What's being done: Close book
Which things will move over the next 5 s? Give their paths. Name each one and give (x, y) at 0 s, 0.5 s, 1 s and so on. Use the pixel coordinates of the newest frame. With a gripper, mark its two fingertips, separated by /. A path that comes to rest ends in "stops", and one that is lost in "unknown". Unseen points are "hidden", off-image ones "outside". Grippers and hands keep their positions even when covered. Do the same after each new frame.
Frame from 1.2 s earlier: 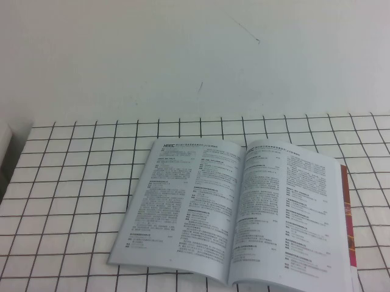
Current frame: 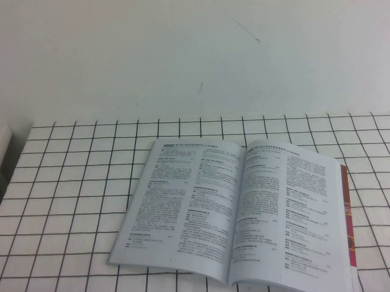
white catalogue book: (236, 212) (236, 212) (236, 212) (236, 212) (236, 212) (236, 212) (236, 212) (235, 212) (235, 212) (237, 212) (253, 210)
left gripper: outside outside outside outside outside (51, 181)/(52, 192) (105, 194)/(104, 204) (135, 200)/(134, 209) (146, 203)/(145, 211) (146, 203)/(145, 210) (172, 201)/(172, 209)
right gripper: outside outside outside outside outside (384, 156)/(386, 166) (306, 179)/(310, 188) (272, 205)/(276, 215) (264, 224)/(268, 235) stops

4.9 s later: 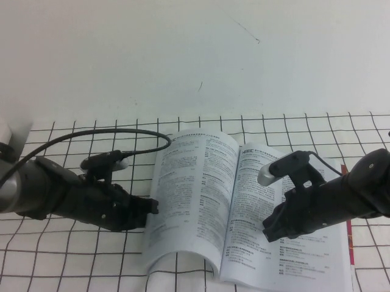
white catalogue book: (246, 210) (269, 205) (276, 207) (279, 215) (282, 220) stops
left gripper: (157, 203)/(157, 211) (204, 179)/(204, 187) outside outside outside outside (29, 280)/(37, 284) outside outside outside outside
right gripper: (264, 223)/(268, 234) (269, 217)/(273, 228) outside outside outside outside outside outside outside outside outside

